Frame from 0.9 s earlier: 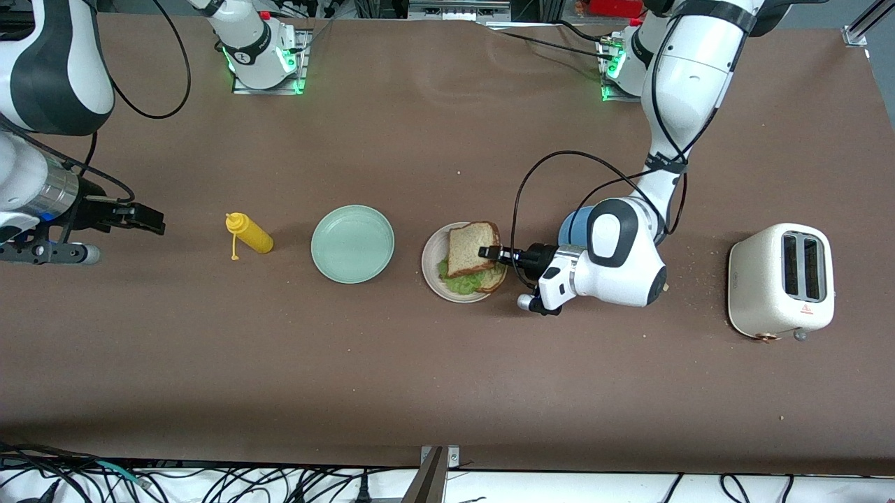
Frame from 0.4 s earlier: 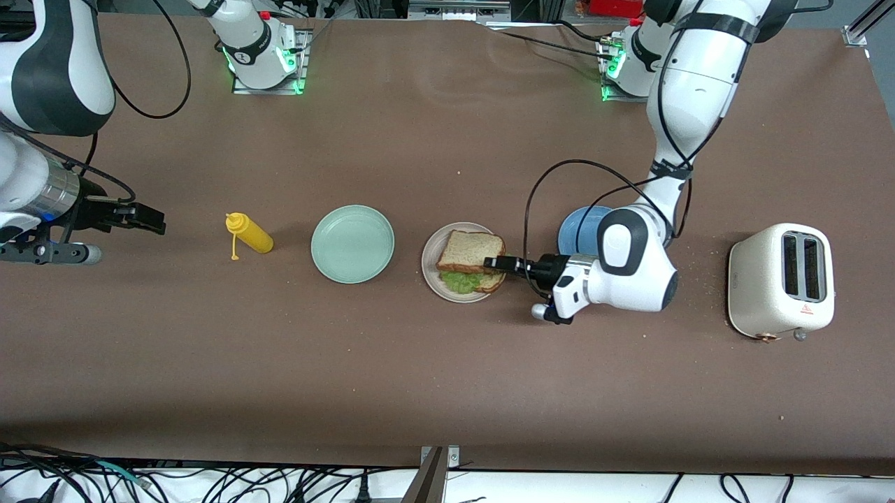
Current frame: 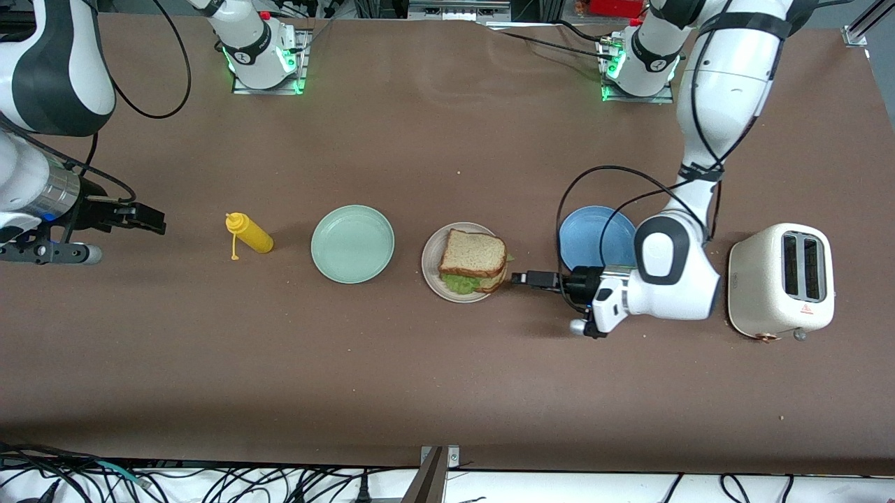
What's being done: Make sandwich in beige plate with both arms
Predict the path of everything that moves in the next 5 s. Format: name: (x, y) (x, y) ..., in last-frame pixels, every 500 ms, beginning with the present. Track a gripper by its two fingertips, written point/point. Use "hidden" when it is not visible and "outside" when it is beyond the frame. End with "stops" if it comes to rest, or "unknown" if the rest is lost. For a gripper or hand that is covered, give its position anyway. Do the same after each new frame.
robot's left gripper: (512, 278)/(531, 283) (611, 284)/(635, 290) (694, 279)/(729, 287) (739, 252)/(785, 262) (769, 217)/(825, 228) (786, 156)/(849, 163) (797, 156)/(862, 160) (793, 170)/(854, 173) (792, 169)/(854, 173) (779, 168)/(841, 174) (778, 168)/(840, 174)

